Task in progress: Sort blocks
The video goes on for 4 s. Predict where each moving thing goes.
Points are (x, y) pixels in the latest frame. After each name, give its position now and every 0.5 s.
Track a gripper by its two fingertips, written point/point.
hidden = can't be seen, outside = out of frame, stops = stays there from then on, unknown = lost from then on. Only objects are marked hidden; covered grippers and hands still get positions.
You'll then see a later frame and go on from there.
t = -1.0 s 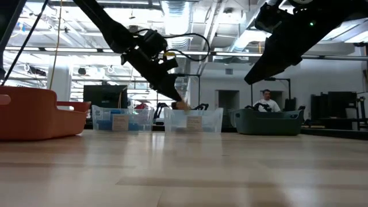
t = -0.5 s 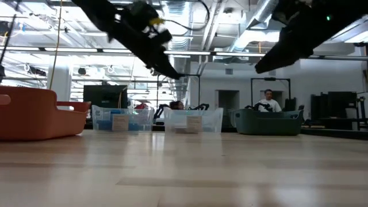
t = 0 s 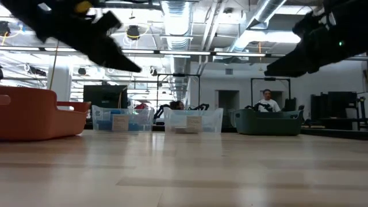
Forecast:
robot's left gripper: (142, 70)/(142, 70) (111, 69)/(108, 68) (79, 53)/(76, 51) (75, 50)/(73, 48) stops
robot's right gripper: (266, 67)/(264, 73) (273, 65)/(272, 74) (281, 59)/(280, 71) (280, 62)/(280, 77) stops

